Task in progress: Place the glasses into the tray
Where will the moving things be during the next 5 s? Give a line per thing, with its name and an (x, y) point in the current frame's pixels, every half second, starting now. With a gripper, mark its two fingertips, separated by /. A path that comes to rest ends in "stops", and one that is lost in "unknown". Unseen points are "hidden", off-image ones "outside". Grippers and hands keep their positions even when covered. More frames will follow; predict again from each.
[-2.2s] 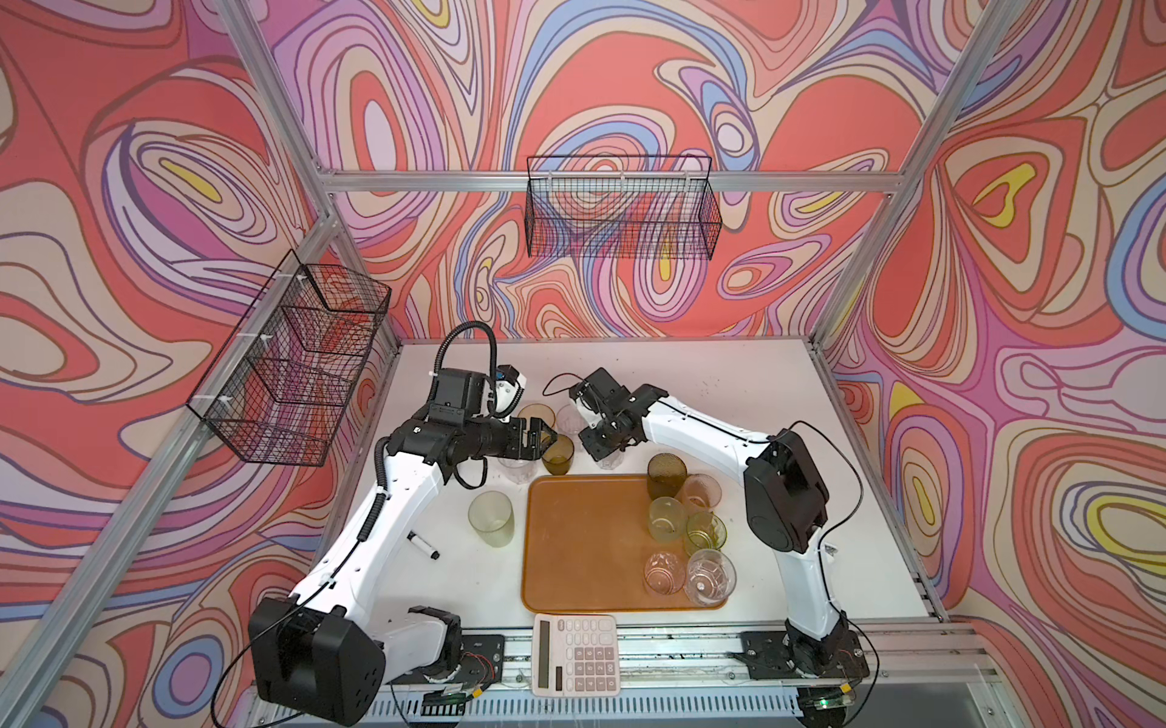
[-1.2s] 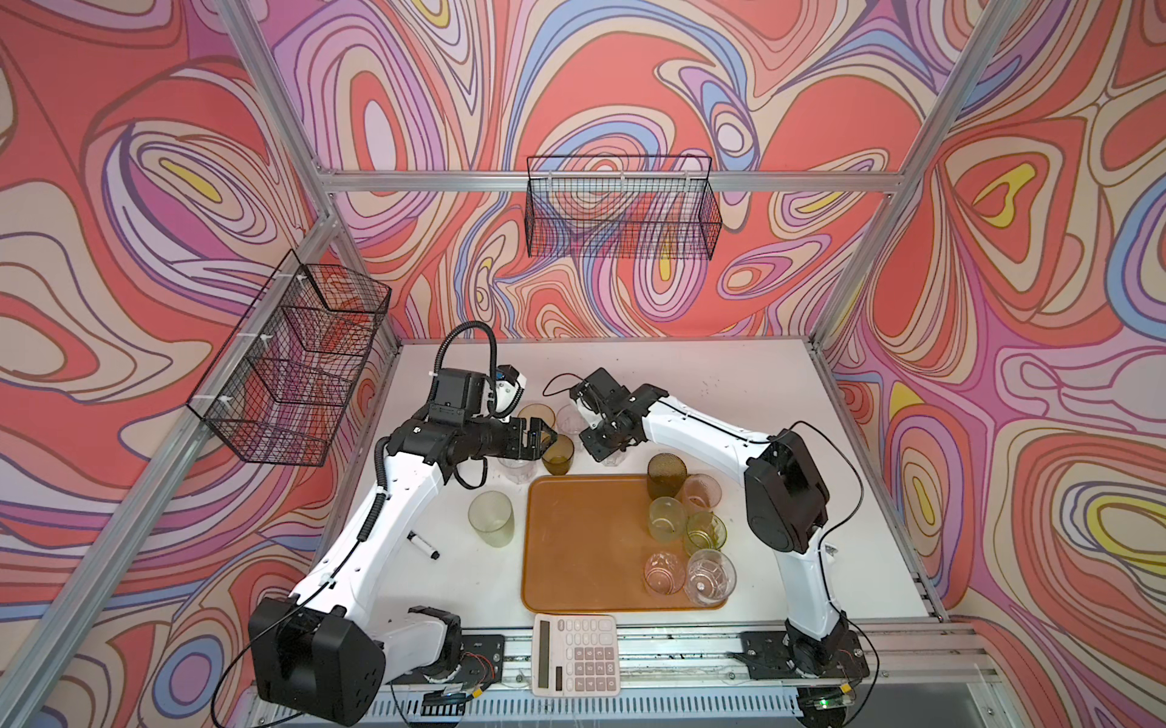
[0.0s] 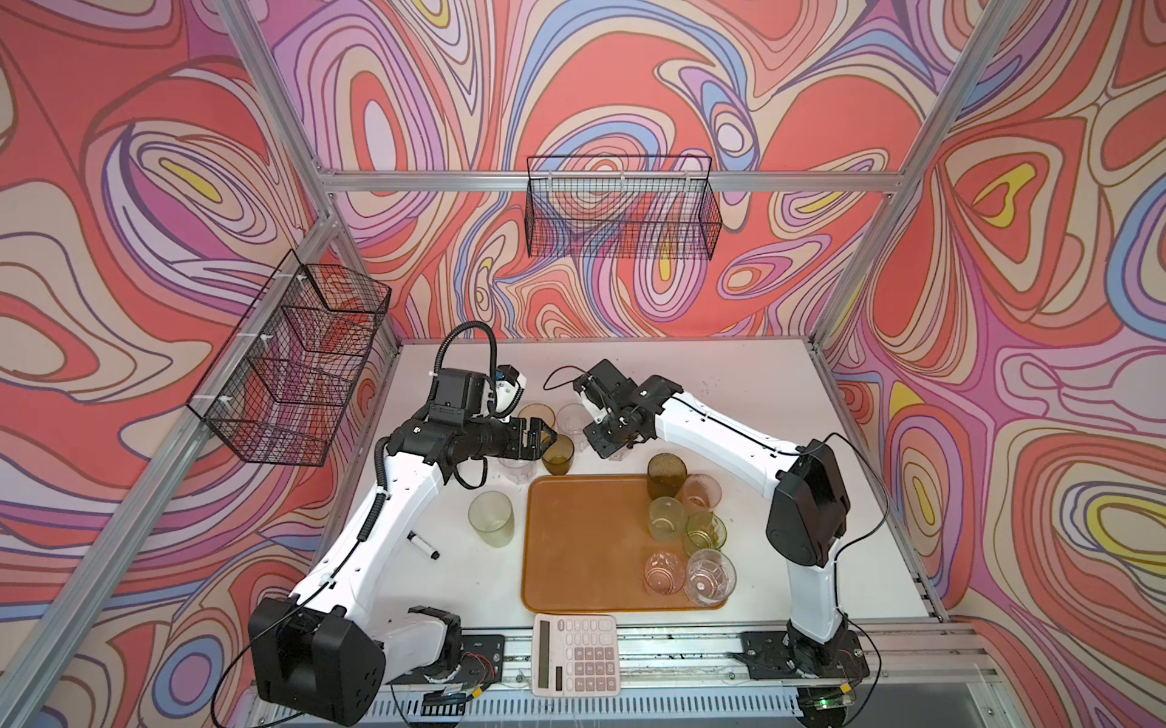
clear faceted glass: (618, 439) (614, 442) (619, 458) (622, 469) (623, 477) stops
robot's right gripper: (602, 439)/(602, 439) (599, 442)/(599, 442) (605, 460)/(605, 460) (608, 476)/(608, 476) (609, 483)/(609, 483) (608, 487)/(608, 487) (609, 489)/(609, 489) (610, 490)/(610, 490) (608, 491)/(612, 488) (603, 486)/(612, 478) (600, 451)/(612, 442)

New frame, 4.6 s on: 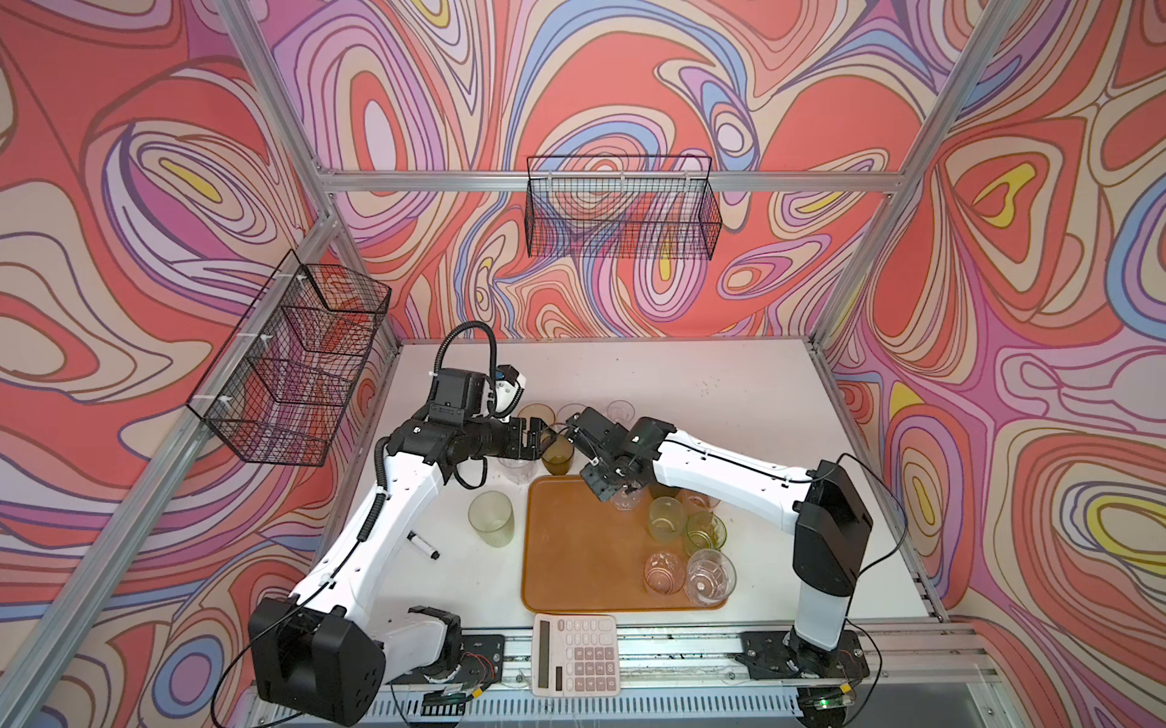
robot's right gripper: (599, 477)/(609, 469) (602, 442)/(613, 434) (604, 430)/(616, 423) (606, 420)/(617, 414) (605, 417)/(615, 411) (605, 417)/(612, 413) (609, 416)/(609, 416) (610, 415)/(610, 415) (615, 410)/(615, 410) (622, 402)/(622, 402) (629, 401)/(629, 401)

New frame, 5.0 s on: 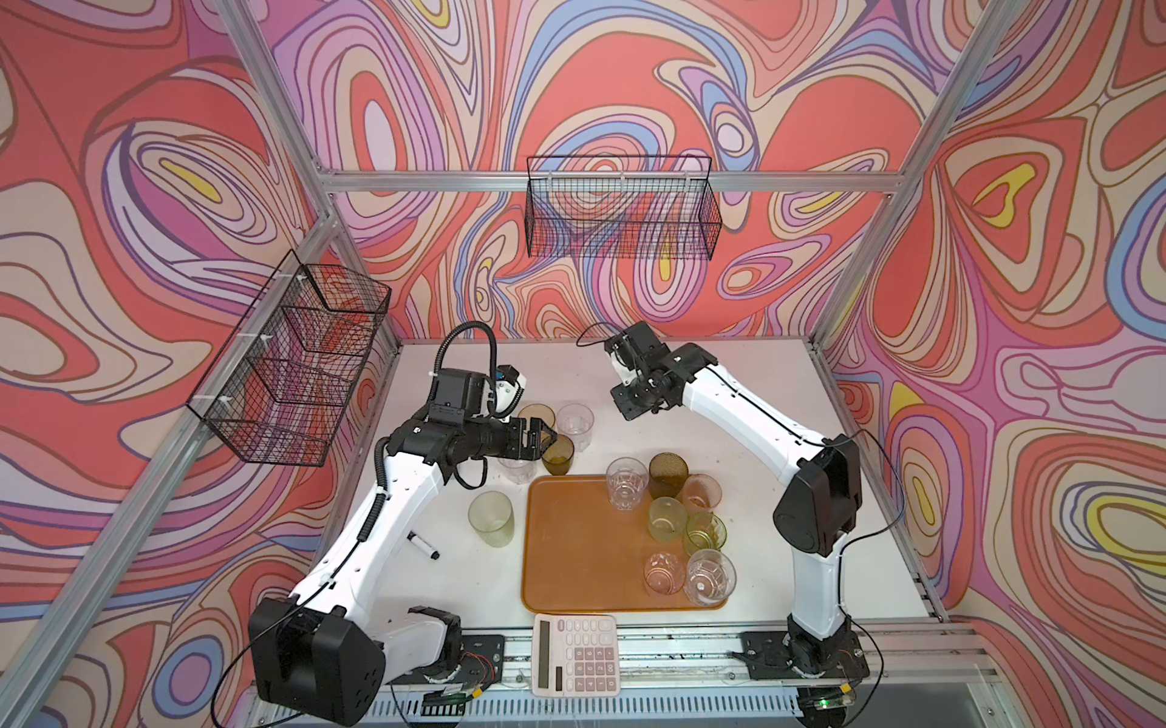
small clear glass: (638, 404) (645, 408) (645, 420) (641, 446) (638, 471) (635, 502) (632, 521) stops
robot's right gripper: (629, 401)/(629, 401) (638, 403)/(638, 403) (640, 417)/(640, 417) (640, 434)/(640, 434) (632, 464)/(632, 464) (626, 504)/(626, 504) (622, 526)/(622, 526) stops

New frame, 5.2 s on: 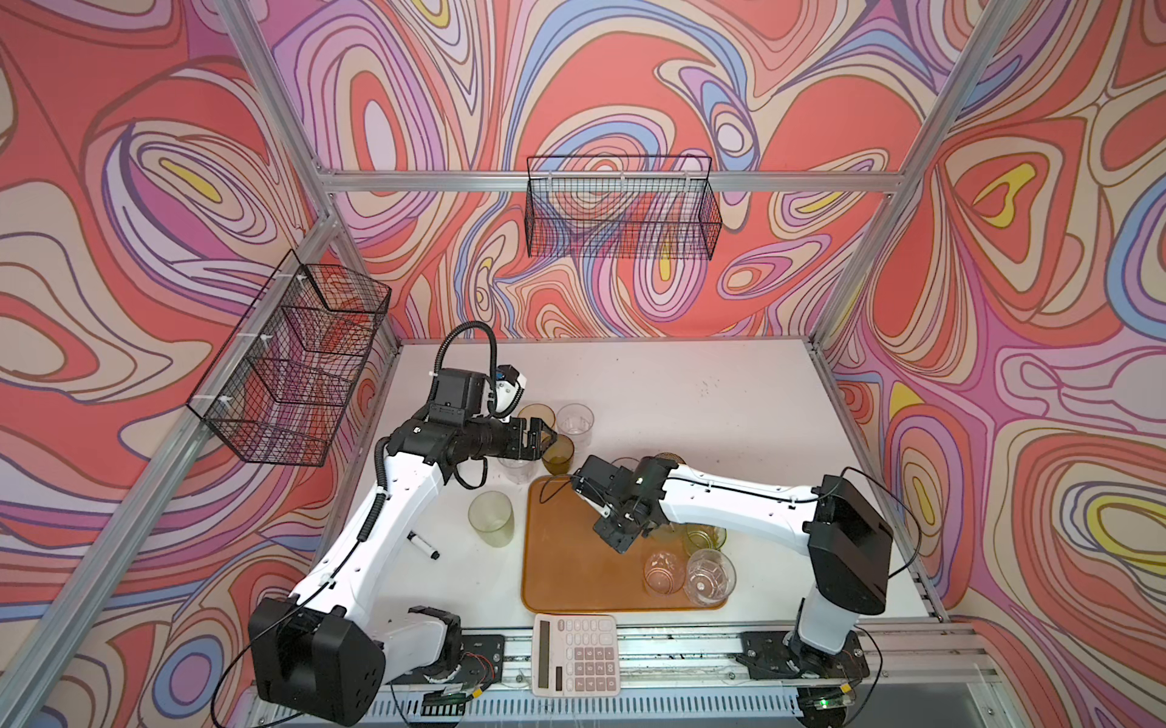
robot's left gripper: (522, 434)/(556, 437) (522, 434)/(556, 437) (519, 429)/(556, 433) (495, 435)/(532, 438) (475, 452)/(504, 450) (482, 458)/(505, 455) (487, 454)/(502, 452) (488, 454)/(501, 451) stops
robot's right gripper: (617, 529)/(617, 529) (617, 530)/(618, 528) (611, 525)/(623, 511) (606, 489)/(623, 474) (619, 472)/(640, 457) stops

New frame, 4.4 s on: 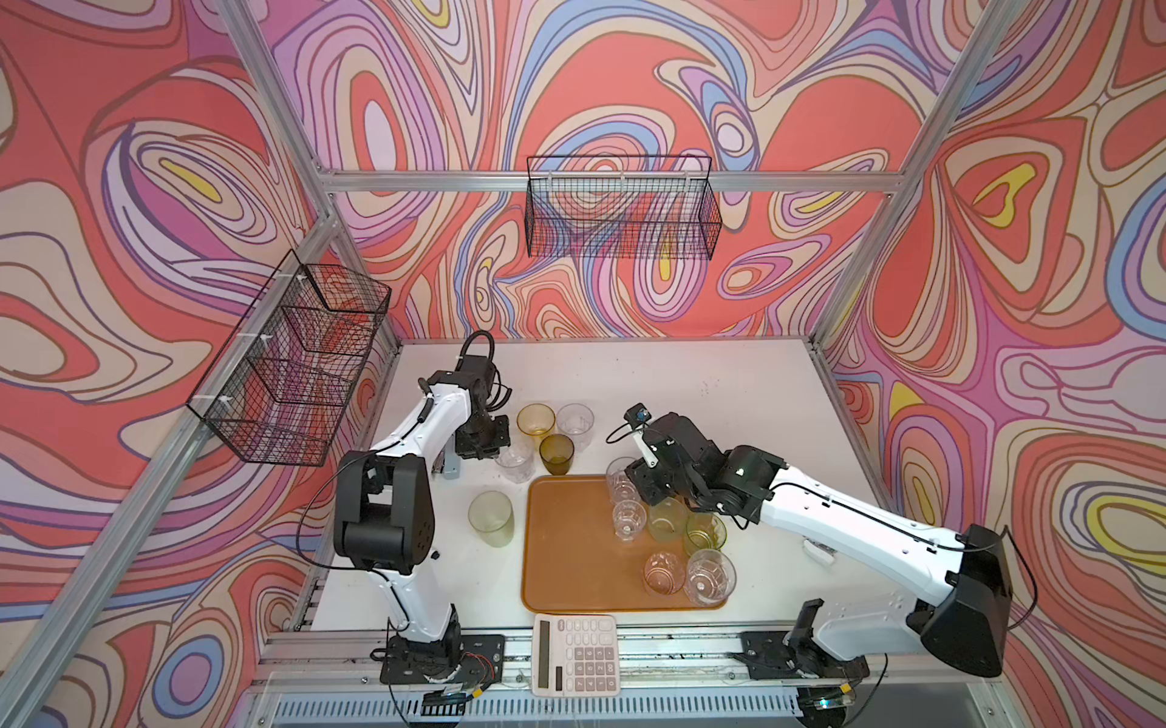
large clear glass: (516, 460) (513, 460) (510, 460) (514, 461) (535, 471) (560, 499) (588, 527) (609, 549) (616, 558) (620, 568) (620, 571)
robot's left gripper: (495, 456)/(497, 455) (492, 455)/(494, 455) (481, 452)/(484, 452) (491, 454)/(493, 454) (512, 463)/(515, 463) (535, 496)/(537, 496) (558, 520)/(561, 520) (584, 536)/(587, 537) (592, 547)/(595, 548) (598, 557)/(600, 557) (598, 558)/(601, 559)
robot's right gripper: (627, 472)/(647, 459) (627, 472)/(647, 459) (626, 472)/(647, 459) (624, 471)/(644, 458) (628, 462)/(649, 451) (632, 453)/(653, 444) (636, 442)/(657, 436) (647, 439)/(668, 435) stops

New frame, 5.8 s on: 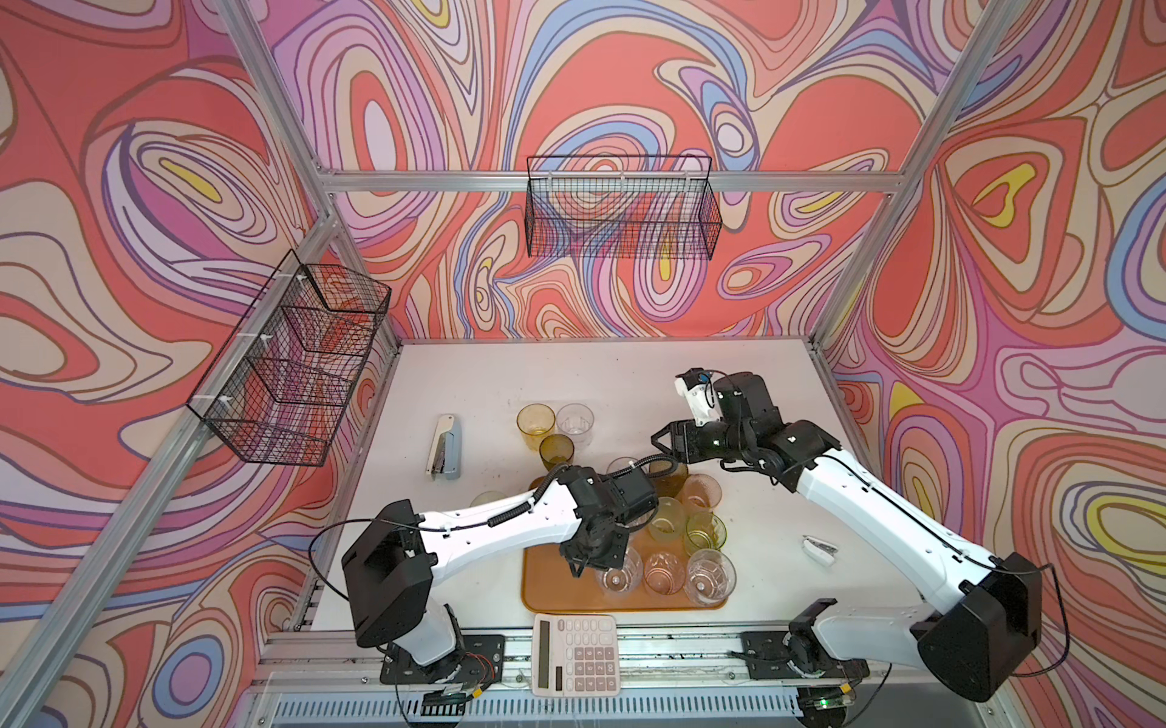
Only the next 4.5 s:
robot's left gripper: (595, 560)/(603, 562) (589, 556)/(605, 560) (564, 519)/(583, 522) (517, 509)/(540, 510) (472, 513)/(494, 509) (445, 523)/(466, 517) (458, 517)/(477, 511) (466, 523)/(479, 518) stops

